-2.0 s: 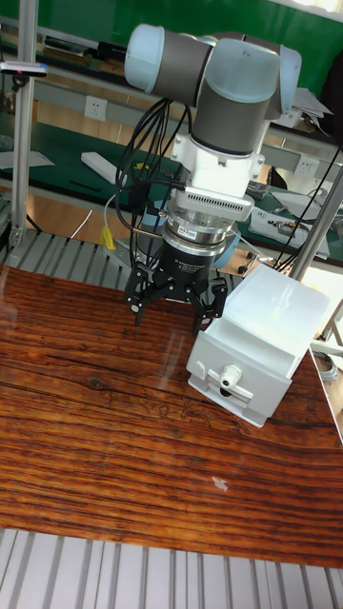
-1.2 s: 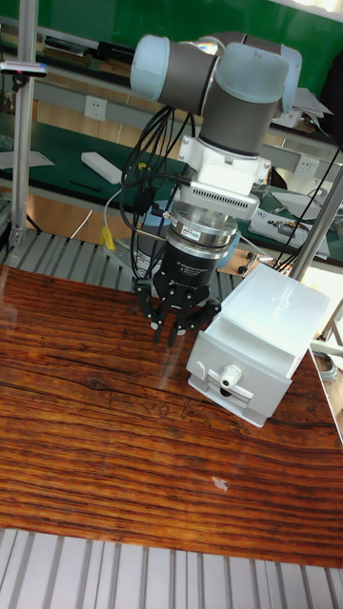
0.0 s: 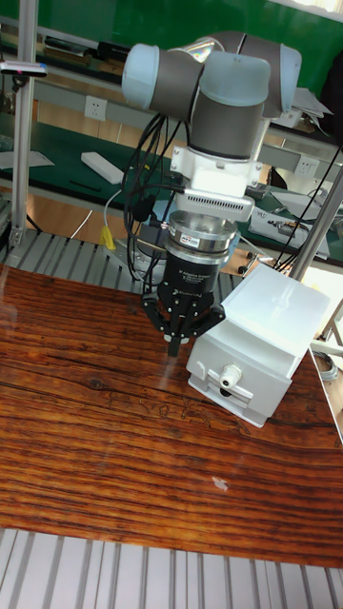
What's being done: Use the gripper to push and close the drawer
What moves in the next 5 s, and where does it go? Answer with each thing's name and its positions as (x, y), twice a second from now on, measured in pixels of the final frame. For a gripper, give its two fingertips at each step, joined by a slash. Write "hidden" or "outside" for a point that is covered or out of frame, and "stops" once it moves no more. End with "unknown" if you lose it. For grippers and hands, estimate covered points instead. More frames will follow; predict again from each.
black two-finger gripper: (170, 356)/(175, 357) (178, 358)/(183, 359) (185, 358)/(190, 359) (190, 356)/(195, 357) (196, 358)/(201, 358) (205, 362)/(210, 362) (216, 367)/(221, 368) (220, 368)/(225, 369) (222, 369)/(227, 370) (226, 370)/(231, 371) (231, 371)/(236, 372)

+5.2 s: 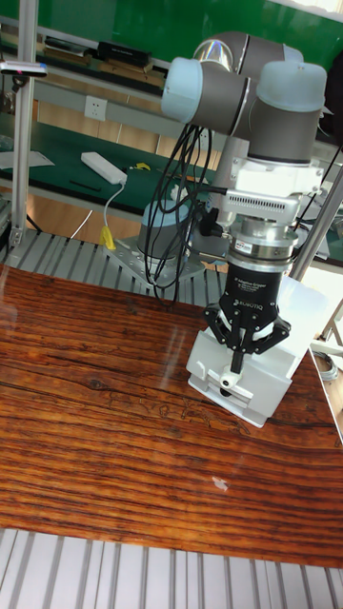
black two-finger gripper: (233, 372)/(238, 373) (227, 366)/(248, 370) (221, 364)/(252, 373) (217, 368)/(251, 378) (215, 370)/(249, 382) (213, 372)/(247, 384) (212, 374)/(245, 386) (213, 379)/(244, 389) (214, 382)/(241, 391) (216, 385)/(237, 393) (219, 382)/(240, 390)

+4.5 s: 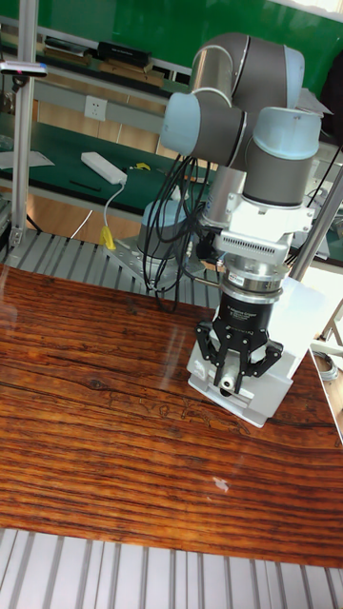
white drawer with white knob: (245, 359) (247, 357) (250, 356) (252, 354) (254, 353) (255, 352) (256, 351) (257, 350) (257, 349) (258, 349) (260, 348)
black two-finger gripper: (216, 385)/(237, 393) (219, 382)/(240, 390) (222, 380)/(243, 387) (226, 377)/(245, 384) (228, 376)/(248, 383) (229, 373)/(249, 380) (231, 370)/(250, 377) (233, 368)/(252, 374) (234, 367)/(253, 373) (235, 365)/(255, 371) (237, 364)/(256, 369)

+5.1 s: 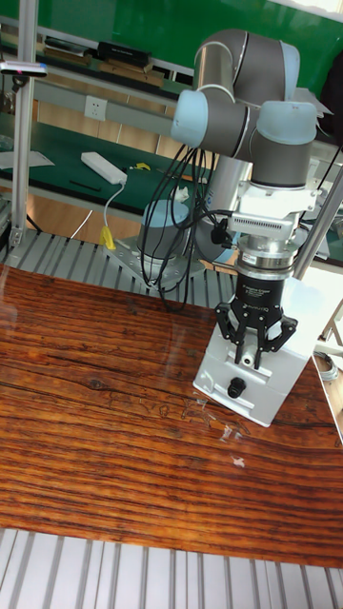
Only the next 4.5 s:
black two-finger gripper: (237, 363)/(257, 369) (238, 364)/(260, 369) (240, 364)/(264, 369) (242, 364)/(267, 370) (239, 365)/(266, 371) (236, 366)/(264, 372) (234, 367)/(262, 372) (228, 370)/(249, 375) (222, 374)/(237, 377) (208, 370)/(213, 371)

